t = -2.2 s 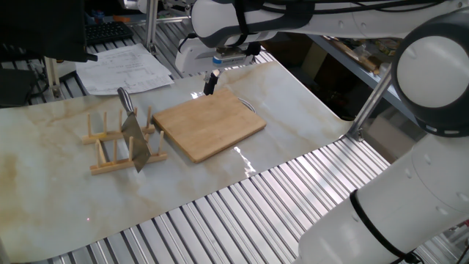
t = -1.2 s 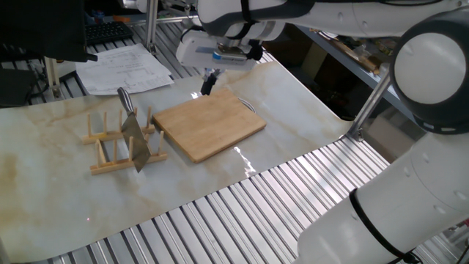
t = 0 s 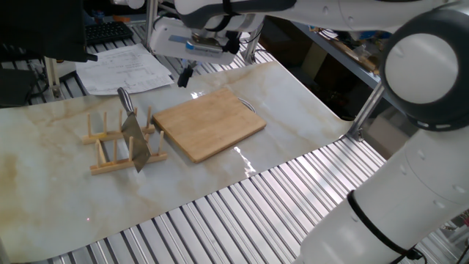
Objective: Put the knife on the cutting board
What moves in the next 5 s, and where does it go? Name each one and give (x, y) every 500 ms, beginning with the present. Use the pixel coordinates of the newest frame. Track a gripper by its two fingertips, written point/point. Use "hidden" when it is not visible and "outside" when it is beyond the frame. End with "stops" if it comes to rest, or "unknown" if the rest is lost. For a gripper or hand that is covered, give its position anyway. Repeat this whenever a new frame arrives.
gripper: (181, 85)/(181, 85) (180, 84)/(180, 84) (179, 84)/(179, 84) (175, 87)/(175, 87) (166, 95)/(166, 95) (158, 104)/(158, 104) (149, 113)/(149, 113) (146, 118)/(146, 118) stops

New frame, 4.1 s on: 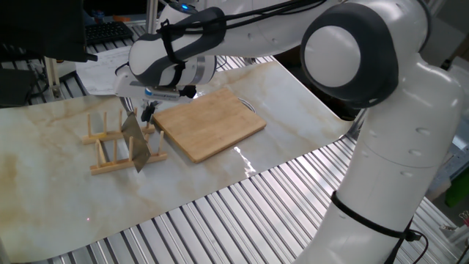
gripper: (145, 120)/(145, 120) (145, 120)/(145, 120) (145, 121)/(145, 121) (141, 122)/(141, 122) (141, 123)/(141, 123) (141, 123)/(141, 123) (141, 123)/(141, 123) (141, 123)/(141, 123) (150, 127)/(120, 125) (145, 130)/(116, 128) (143, 130)/(115, 130)

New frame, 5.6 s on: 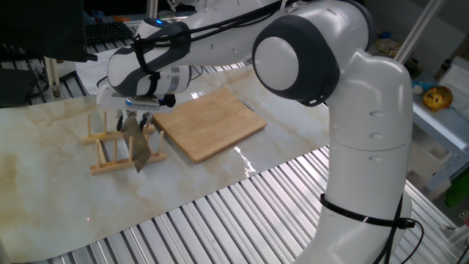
steel cleaver knife: (134, 135) (134, 136) (133, 136) (134, 133) (136, 124) (142, 110) (152, 99) (159, 93) (162, 92) (166, 91) (166, 90)
gripper: (143, 130)/(115, 129) (143, 130)/(115, 129) (129, 130)/(129, 130) (131, 126)/(130, 126) (134, 118)/(134, 118) (141, 102)/(141, 102) (152, 88)/(152, 88) (159, 82)/(159, 82) stops

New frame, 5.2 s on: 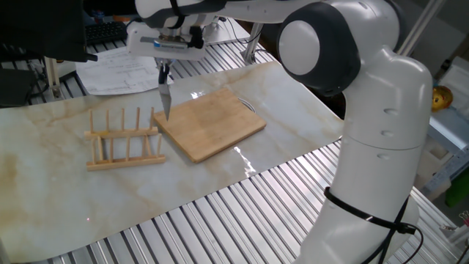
steel cleaver knife: (165, 89) (176, 83) (193, 81) (194, 95) (190, 112) (188, 117) (187, 118) (187, 119) (187, 120) (190, 119) (191, 119)
gripper: (163, 82)/(163, 82) (174, 76)/(174, 76) (188, 74)/(188, 74) (190, 87)/(190, 87) (186, 104)/(185, 104) (184, 107)/(183, 107) stops

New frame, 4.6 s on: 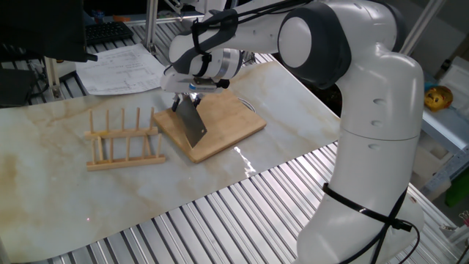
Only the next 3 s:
gripper: (183, 110)/(183, 110) (186, 110)/(179, 110) (199, 112)/(177, 114) (200, 112)/(178, 115) (201, 111)/(179, 114) (205, 103)/(182, 106) (209, 93)/(185, 96)

